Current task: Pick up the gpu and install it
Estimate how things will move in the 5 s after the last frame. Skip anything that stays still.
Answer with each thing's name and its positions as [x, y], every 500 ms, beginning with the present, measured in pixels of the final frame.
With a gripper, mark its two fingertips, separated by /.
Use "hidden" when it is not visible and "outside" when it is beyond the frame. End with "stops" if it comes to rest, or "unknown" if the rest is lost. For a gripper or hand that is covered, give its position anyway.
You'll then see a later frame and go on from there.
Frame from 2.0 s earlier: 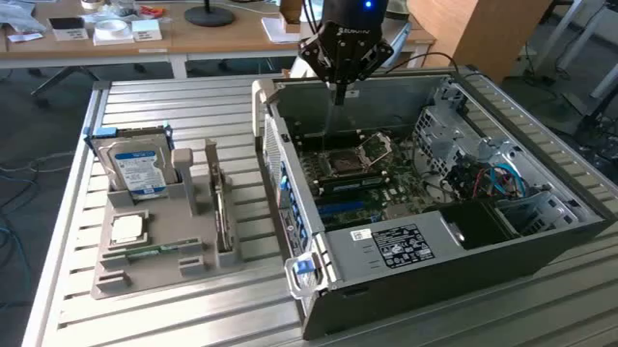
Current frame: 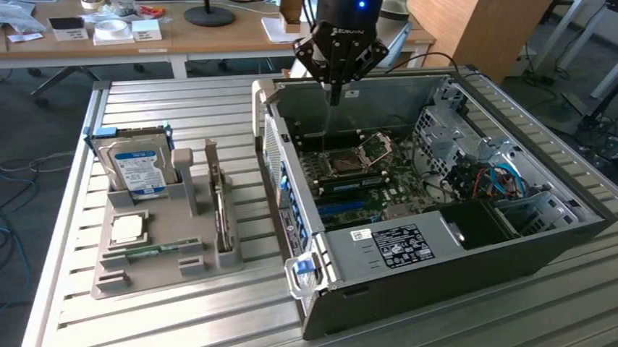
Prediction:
gripper: [333, 102]/[332, 102] [328, 103]/[328, 103] [323, 103]/[323, 103] [317, 104]/[317, 104] [313, 104]/[313, 104] [309, 104]/[309, 104] [304, 105]/[304, 105] [298, 105]/[298, 105] [291, 106]/[290, 106] [283, 106]/[282, 106] [272, 107]/[271, 107]

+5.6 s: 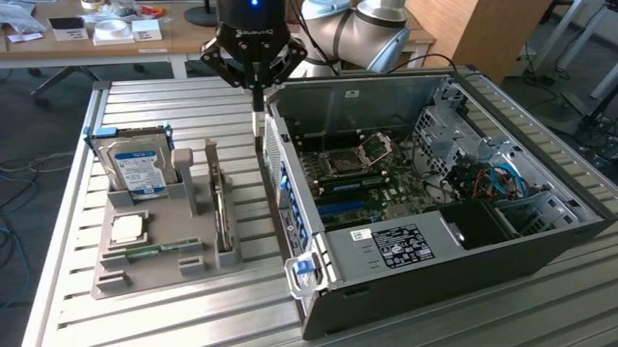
gripper: [260, 108]/[259, 108] [254, 109]/[254, 109] [254, 109]/[254, 109] [254, 109]/[253, 109] [253, 109]/[252, 109] [252, 109]/[251, 109] [251, 109]/[250, 109] [249, 109]/[248, 109] [246, 110]/[246, 110] stops

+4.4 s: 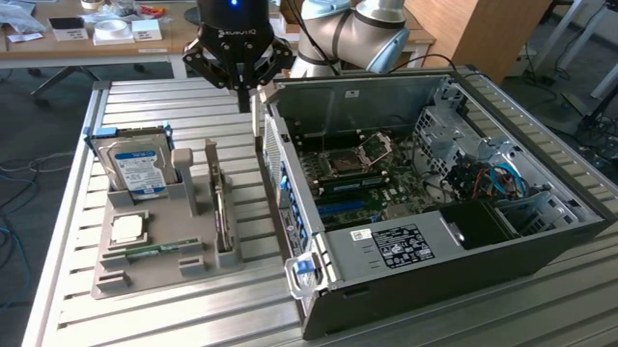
gripper: [245, 110]/[245, 110] [244, 110]/[243, 110] [243, 110]/[242, 110] [242, 110]/[242, 110] [240, 110]/[239, 110] [237, 111]/[237, 111] [237, 111]/[236, 111] [236, 111]/[236, 111] [234, 111]/[234, 111] stops

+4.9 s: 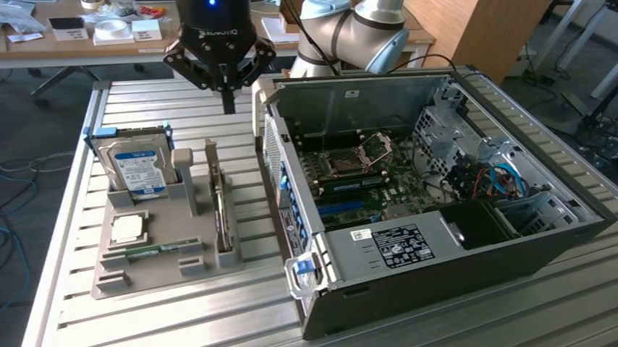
gripper: [231, 111]/[230, 111] [229, 111]/[229, 111] [225, 112]/[225, 112] [218, 112]/[218, 112] [218, 114]/[217, 114] [216, 119]/[216, 119] [215, 124]/[214, 124] [214, 128]/[214, 128] [213, 132]/[212, 132] [209, 135]/[208, 135] [206, 138]/[206, 138]

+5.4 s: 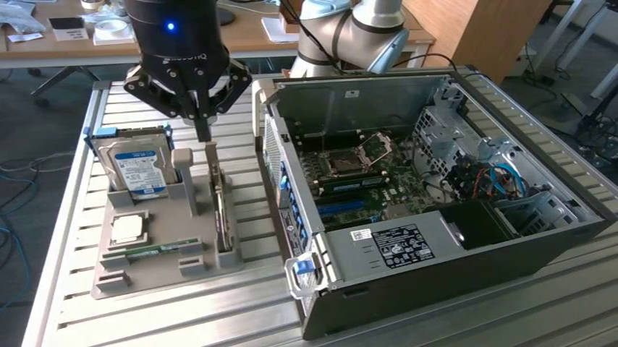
gripper: [206, 138]/[206, 138] [204, 141]/[204, 141] [201, 144]/[201, 144] [201, 145]/[201, 145] [201, 147]/[201, 147] [201, 148]/[201, 148] stops

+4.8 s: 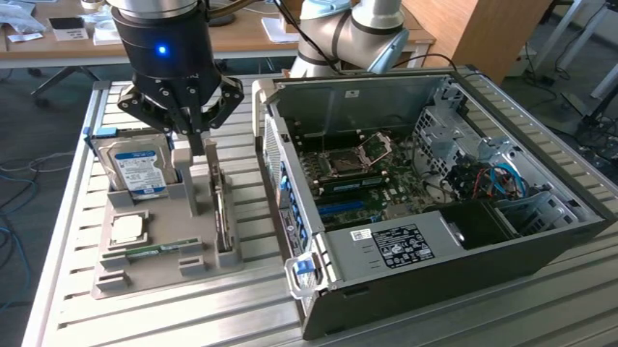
gripper: [200, 152]/[199, 152] [200, 152]/[199, 152] [200, 152]/[199, 152] [208, 152]/[192, 153] [210, 151]/[189, 153] [211, 151]/[188, 153] [213, 151]/[186, 154] [215, 154]/[188, 157] [215, 158]/[189, 161] [216, 163]/[190, 166] [217, 167]/[191, 170]

